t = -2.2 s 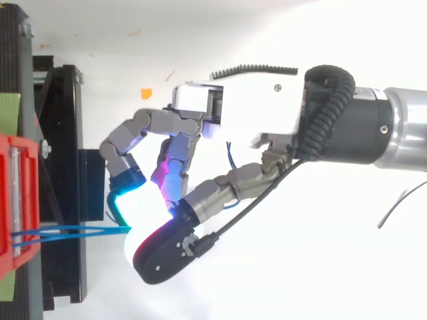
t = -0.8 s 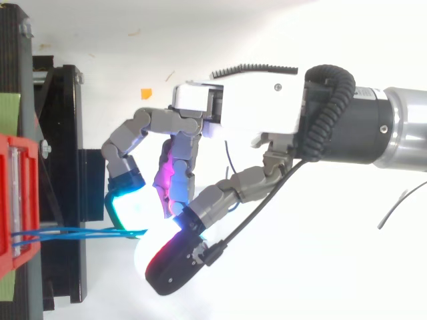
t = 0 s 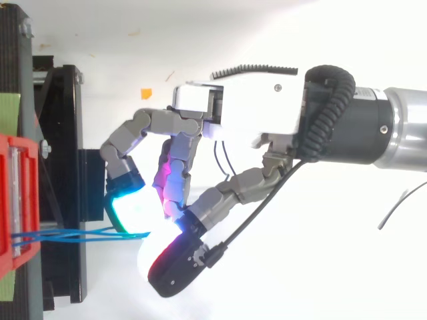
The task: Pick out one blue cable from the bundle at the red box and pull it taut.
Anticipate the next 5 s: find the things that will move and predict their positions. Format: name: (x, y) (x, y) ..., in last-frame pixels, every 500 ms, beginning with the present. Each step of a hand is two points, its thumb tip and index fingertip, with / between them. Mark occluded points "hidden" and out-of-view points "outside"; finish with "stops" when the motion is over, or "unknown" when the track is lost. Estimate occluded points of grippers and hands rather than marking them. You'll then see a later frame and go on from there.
blue cable: (141, 232) (141, 231) (140, 229) (140, 227) (139, 225) (139, 226) (139, 228) (140, 230) (138, 232) (136, 236) (135, 238)
blue cable: (137, 237) (137, 235) (137, 233) (137, 230) (137, 227) (137, 231) (137, 237) (137, 241) (137, 243) (136, 246) (135, 248)
robot hand: (151, 282)/(138, 236) (146, 276)/(136, 236) (142, 271)/(135, 235) (136, 264)/(131, 234) (130, 257)/(123, 234) (129, 264)/(124, 237) (131, 271)/(125, 240) (134, 275)/(126, 240) (136, 278)/(125, 242) (140, 282)/(124, 244) (144, 286)/(122, 244)

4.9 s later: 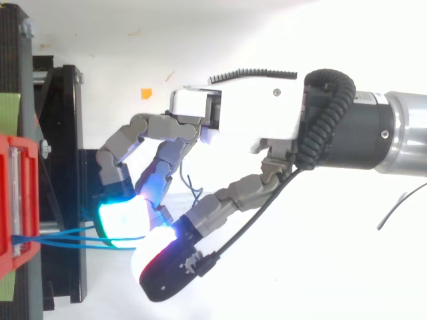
blue cable: (135, 239) (135, 237) (136, 233) (139, 225) (139, 224) (138, 223) (138, 224) (140, 226) (139, 228) stops
blue cable: (135, 249) (135, 249) (136, 250) (136, 251) (136, 252) (135, 251) (135, 251) (135, 253) (135, 253) (135, 251) (135, 260)
robot hand: (143, 286)/(122, 245) (148, 284)/(122, 245) (146, 283)/(119, 246) (138, 281)/(117, 246) (140, 286)/(114, 247) (135, 277)/(113, 246) (128, 268)/(112, 247) (124, 266)/(111, 250) (121, 266)/(114, 251) (120, 267)/(116, 250) (118, 267)/(114, 255)

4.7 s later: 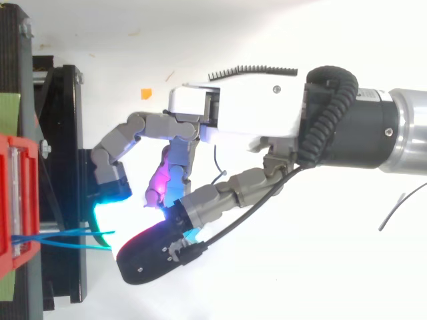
blue cable: (139, 227) (140, 233) (146, 244) (152, 248) (159, 244) (165, 233) (169, 225) stops
blue cable: (135, 251) (135, 266) (135, 262) (136, 261) (138, 267) (137, 244) (135, 237) stops
robot hand: (119, 267)/(117, 250) (117, 267)/(112, 258) (138, 275)/(133, 268) (155, 276)/(151, 270) (173, 270)/(169, 266) (217, 263)/(211, 251) (230, 255)/(216, 244) stops

